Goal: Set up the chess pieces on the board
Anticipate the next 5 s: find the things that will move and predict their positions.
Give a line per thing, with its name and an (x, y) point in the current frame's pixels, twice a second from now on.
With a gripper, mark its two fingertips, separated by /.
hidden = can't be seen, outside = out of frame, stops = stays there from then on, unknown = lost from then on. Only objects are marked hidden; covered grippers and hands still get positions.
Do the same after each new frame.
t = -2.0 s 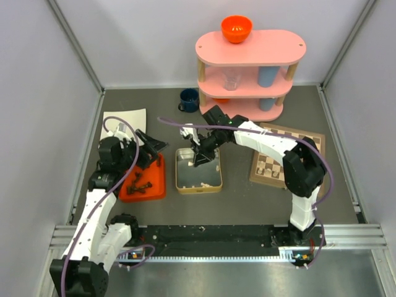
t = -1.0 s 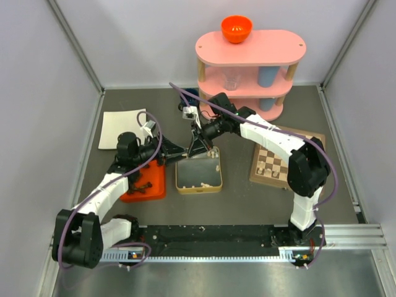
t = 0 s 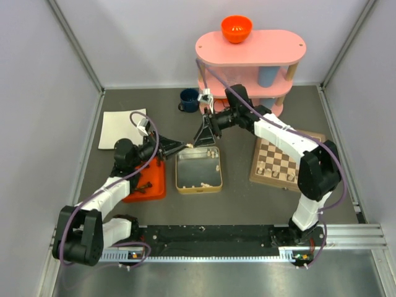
tall white chess piece: (189, 146) (187, 136) (184, 133) (182, 134) (208, 133) (253, 141) (282, 153) (284, 169) (285, 177) stops
robot's left gripper: (185, 144)/(185, 143) (182, 134)/(182, 133) (181, 131)/(180, 130) (179, 132)/(179, 131) (175, 142)/(179, 134) (157, 142)/(171, 138) (161, 144)/(174, 142) stops
robot's right gripper: (193, 145)/(194, 139) (187, 130)/(188, 130) (184, 130)/(185, 131) (184, 132)/(184, 133) (204, 129)/(204, 128) (269, 143)/(270, 142) (284, 150)/(285, 149) (287, 168)/(288, 167) (288, 175)/(289, 174) (287, 174)/(288, 173) (287, 171)/(288, 170)

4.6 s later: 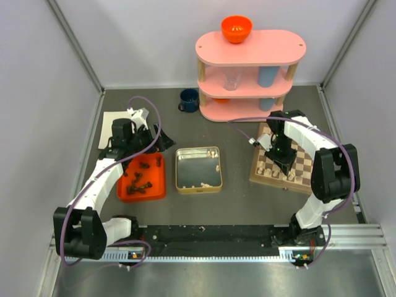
robot's left gripper: (162, 145)/(175, 142) (162, 145)/(175, 143) (162, 145)/(175, 142) (162, 145)/(175, 142) (162, 145)/(175, 142) (162, 145)/(175, 142) (163, 145)/(175, 142) (163, 145)/(175, 142) (163, 145)/(175, 142) (167, 135)/(179, 136) (174, 153)/(186, 153)
robot's right gripper: (287, 173)/(288, 172) (287, 171)/(287, 170) (286, 173)/(287, 171) (286, 172)/(287, 171) (286, 171)/(287, 170) (285, 171)/(286, 170) (284, 172)/(286, 170) (283, 173)/(286, 169) (284, 172)/(288, 167) (268, 146)/(274, 138) (231, 171)/(225, 151)

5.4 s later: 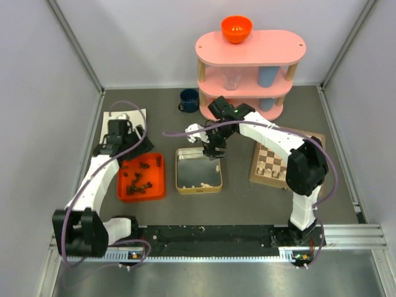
white pawn: (218, 168) (218, 168) (218, 169) (219, 168) (213, 165) (223, 149) (259, 159) (271, 162) (269, 163) stops
robot's left gripper: (140, 153)/(154, 146) (129, 148)/(143, 140) (127, 148)/(140, 141) (127, 150)/(141, 143) (127, 150)/(140, 143) (124, 149)/(138, 141) (129, 147)/(142, 139) (132, 146)/(145, 139) stops
robot's right gripper: (210, 160)/(205, 144) (211, 165)/(209, 159) (217, 168)/(215, 163) (219, 168)/(218, 166) (214, 164)/(213, 163) (214, 150)/(214, 149) (265, 157)/(265, 156) (271, 160)/(271, 159) (269, 161)/(269, 160) (269, 163)/(269, 163) (268, 165)/(270, 162)

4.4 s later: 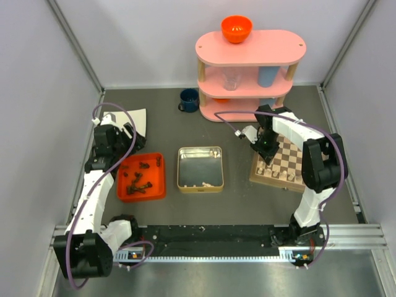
robot's left gripper: (133, 147)/(145, 139) (133, 146)/(145, 139) (134, 147)/(146, 139) (135, 146)/(149, 137) (143, 138)/(156, 130) (142, 145)/(158, 139) (150, 162)/(166, 160) (165, 167)/(177, 165) (172, 161)/(179, 160) (179, 164)/(180, 164) (180, 170)/(180, 170)
robot's right gripper: (269, 163)/(269, 162) (268, 164)/(270, 162) (268, 165)/(271, 160) (268, 155)/(273, 148) (245, 140)/(253, 128) (230, 126)/(237, 111) (211, 152)/(209, 134) (206, 160)/(202, 147) (214, 151)/(216, 141) (220, 150)/(224, 143) (214, 155)/(219, 152)

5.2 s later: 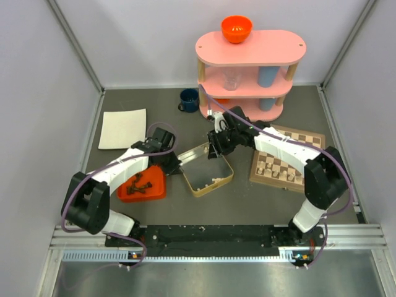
robot's left gripper: (183, 172)/(183, 172) (182, 177)/(184, 175) (178, 177)/(183, 172) (176, 174)/(181, 169) (175, 173)/(180, 169) (174, 174)/(179, 169) (174, 174)/(179, 170) (162, 170)/(175, 162) (154, 168)/(170, 160) stops
robot's right gripper: (209, 157)/(214, 154) (206, 154)/(212, 151) (200, 152)/(205, 149) (199, 150)/(203, 147) (197, 148)/(201, 146) (199, 149)/(200, 148) (200, 152)/(201, 151) (215, 148)/(216, 147) (272, 155)/(273, 154) (277, 164)/(279, 164) (277, 165)/(278, 164)

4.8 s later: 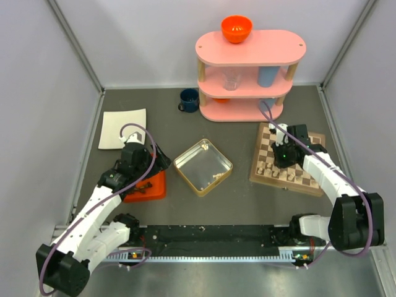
robot's left gripper: (155, 169)/(171, 161) (155, 169)/(170, 161) (155, 170)/(170, 162) (155, 170)/(170, 162) (155, 171)/(170, 162) (155, 171)/(170, 162) (155, 171)/(170, 163) (152, 170)/(168, 162) (131, 165)/(148, 154) (140, 146)/(158, 140) (148, 145)/(164, 143)
robot's right gripper: (277, 164)/(278, 163) (277, 165)/(279, 164) (277, 167)/(279, 166) (277, 167)/(279, 166) (276, 167)/(279, 166) (275, 167)/(279, 166) (275, 164)/(280, 163) (273, 152)/(279, 150) (244, 161)/(251, 146) (244, 139)/(255, 129) (277, 112)/(297, 112)

